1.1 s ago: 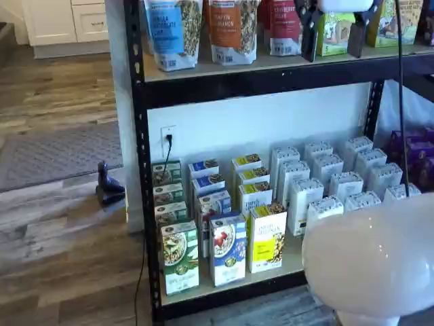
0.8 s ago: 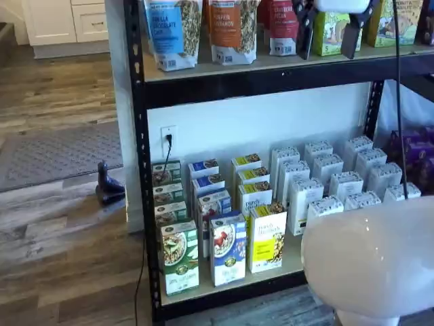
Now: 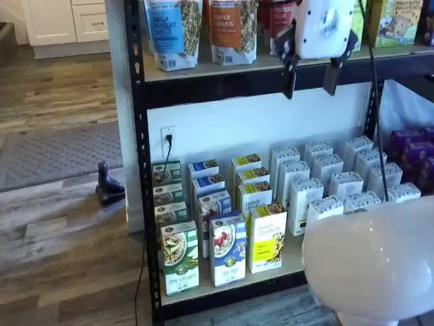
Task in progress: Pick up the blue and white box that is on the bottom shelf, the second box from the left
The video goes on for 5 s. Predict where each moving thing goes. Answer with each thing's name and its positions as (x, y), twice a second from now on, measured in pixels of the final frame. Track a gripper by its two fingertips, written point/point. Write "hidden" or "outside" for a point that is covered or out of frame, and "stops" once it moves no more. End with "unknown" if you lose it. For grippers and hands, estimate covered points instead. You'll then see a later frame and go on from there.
black two-finger gripper with white body: (288, 97)/(330, 93) (276, 127)/(315, 122) (262, 154)/(300, 149) (252, 172)/(288, 168) (250, 185)/(285, 178) (250, 195)/(284, 186) (245, 205)/(279, 197) (242, 214)/(274, 206) (239, 219)/(271, 212) (236, 226)/(267, 218) (228, 233)/(259, 225)

